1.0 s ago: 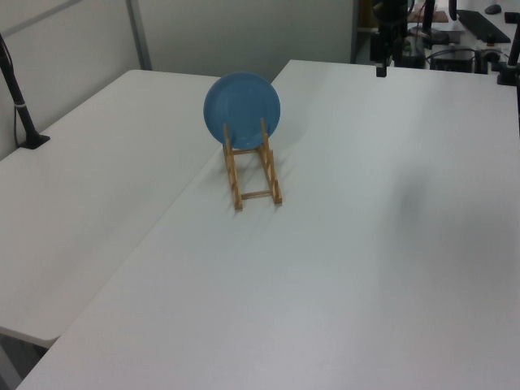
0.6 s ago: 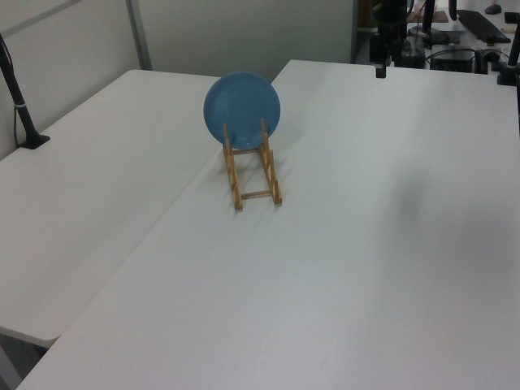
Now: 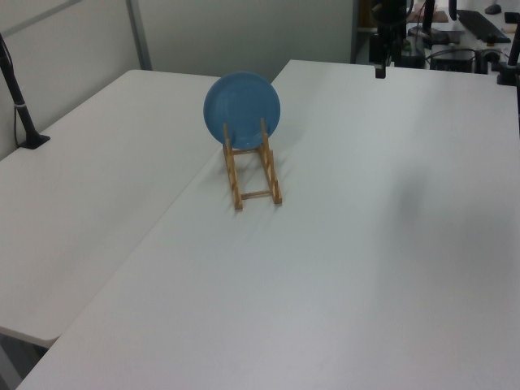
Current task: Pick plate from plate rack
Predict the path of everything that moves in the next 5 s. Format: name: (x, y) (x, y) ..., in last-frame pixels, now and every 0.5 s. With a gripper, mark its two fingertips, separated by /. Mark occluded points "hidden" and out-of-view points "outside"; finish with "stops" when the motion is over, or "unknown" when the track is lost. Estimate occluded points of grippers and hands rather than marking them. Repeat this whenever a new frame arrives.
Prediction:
blue plate: (242, 110) (242, 110) (242, 110) (242, 110) (242, 110) (242, 110) (242, 110) (242, 110) (244, 105) (241, 78) (238, 40)
gripper: (396, 62)/(381, 78) (394, 59)/(378, 75) (388, 49)/(374, 65) (337, 18)/(327, 43) (294, 28)/(284, 55) (272, 54)/(264, 79) (261, 71)/(251, 93) (260, 68)/(255, 81) (259, 72)/(258, 74) (259, 47)/(258, 49) (266, 8)/(264, 9)

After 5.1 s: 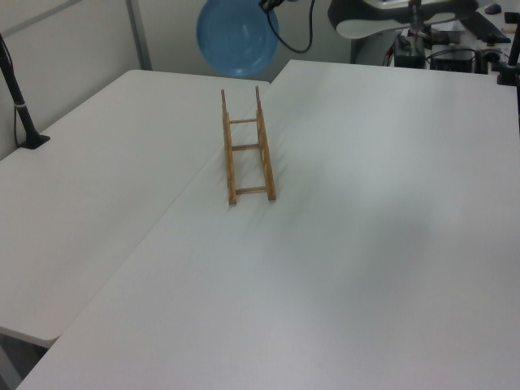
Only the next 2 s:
blue plate: (237, 35) (264, 73) (320, 141) (354, 171) (366, 175)
gripper: (268, 8)/(266, 9) (290, 57)/(288, 57) (345, 120)/(344, 120) (367, 148)/(366, 149) (377, 152)/(376, 156)

